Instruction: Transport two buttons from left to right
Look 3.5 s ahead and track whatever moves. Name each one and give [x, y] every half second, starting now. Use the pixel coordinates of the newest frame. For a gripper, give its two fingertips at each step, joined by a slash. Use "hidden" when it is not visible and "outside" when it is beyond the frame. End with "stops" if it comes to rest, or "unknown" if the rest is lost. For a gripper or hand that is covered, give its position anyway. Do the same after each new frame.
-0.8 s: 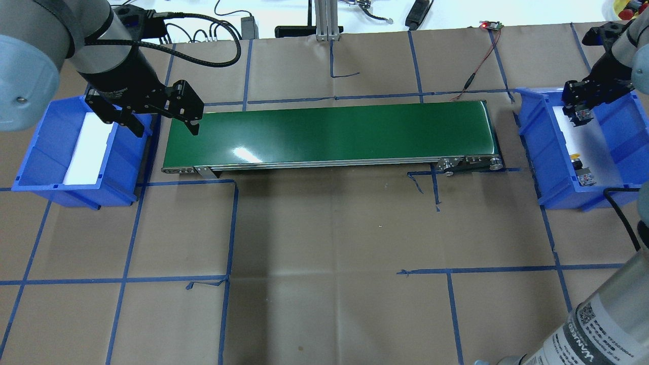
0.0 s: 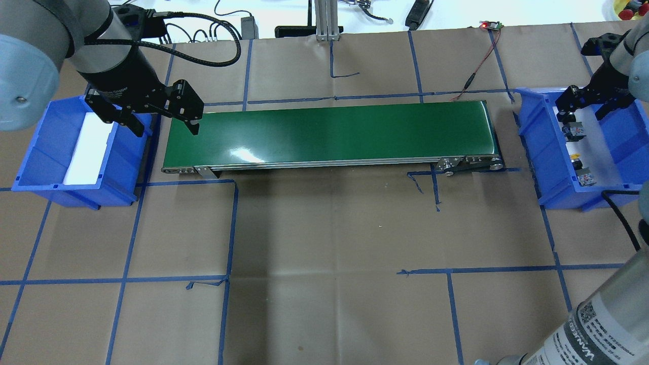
robot's right gripper: [562, 118]/[594, 117] [579, 89]/[621, 88] [539, 42]/[588, 38] [482, 50]/[537, 47] [475, 94]/[535, 94] [455, 108]/[512, 109] stops

